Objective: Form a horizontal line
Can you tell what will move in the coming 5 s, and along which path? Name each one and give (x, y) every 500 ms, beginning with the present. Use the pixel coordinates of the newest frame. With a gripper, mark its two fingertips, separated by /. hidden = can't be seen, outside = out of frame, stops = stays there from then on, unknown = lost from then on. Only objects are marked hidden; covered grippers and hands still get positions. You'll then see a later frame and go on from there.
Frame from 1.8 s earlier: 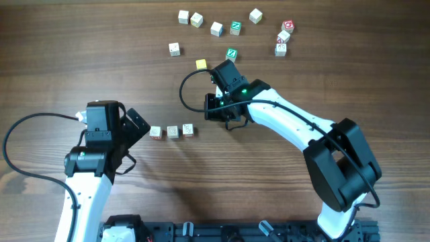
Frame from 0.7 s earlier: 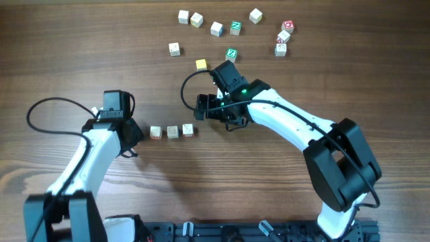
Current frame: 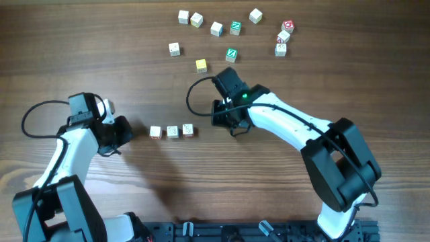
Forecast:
robot's left gripper: (129, 134)/(129, 134) (139, 132)/(139, 132) (140, 131)/(141, 131) (140, 129)/(140, 129) (147, 129)/(147, 129) (150, 130)/(151, 130) (151, 130)/(152, 130) stops
robot's right gripper: (220, 120)/(220, 120) (213, 122)/(213, 122) (208, 128)/(209, 128) (202, 128)/(202, 128) (197, 130)/(198, 130) (197, 130)/(198, 130) (199, 129)/(199, 129) (198, 129)/(198, 129) (193, 130)/(194, 130) (197, 132)/(197, 132) (197, 131)/(198, 132)

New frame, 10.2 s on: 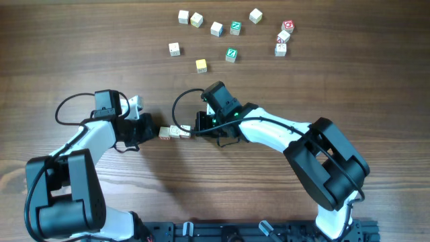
robot's left gripper: (159, 129)/(159, 129) (153, 123)/(153, 123) (142, 119)/(142, 119) (125, 119)/(125, 119) (120, 124)/(121, 123) (109, 134)/(133, 117) stops
robot's right gripper: (197, 130)/(197, 130) (207, 121)/(208, 121) (203, 100)/(203, 100) (191, 84)/(191, 84) (180, 79)/(185, 79) (182, 86)/(182, 86) (176, 98)/(176, 98) (176, 109)/(176, 109) (174, 116)/(174, 116) (174, 120)/(175, 120) (174, 122)/(174, 122)

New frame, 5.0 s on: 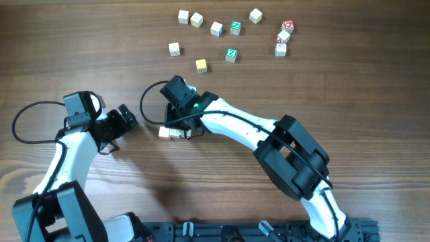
robot's right gripper: (174, 122)/(174, 122) (173, 123)/(174, 123) (173, 123)/(174, 123) (174, 124)/(174, 124) (174, 123)/(174, 123) (184, 113)/(184, 113) (185, 117)/(186, 117) (185, 119)/(185, 119) stops

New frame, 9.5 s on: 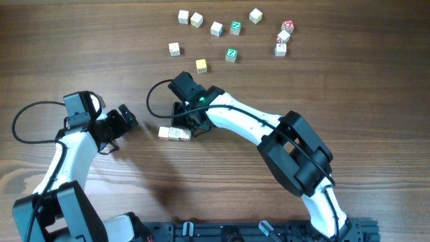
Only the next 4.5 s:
robot's left gripper: (109, 134)/(134, 117) (109, 134)/(134, 117) (109, 134)/(134, 117) (109, 134)/(134, 117) (109, 134)/(134, 117) (103, 131)/(128, 114) (123, 118)/(128, 115) (135, 126)/(135, 126) (152, 130)/(152, 130) (153, 130)/(153, 130)
robot's right gripper: (180, 124)/(180, 124) (180, 124)/(180, 124) (180, 125)/(180, 125) (180, 124)/(180, 124) (205, 111)/(205, 111) (220, 117)/(221, 117) (212, 135)/(213, 135) (209, 135)/(210, 135) (202, 135)/(203, 135) (199, 133)/(199, 133)

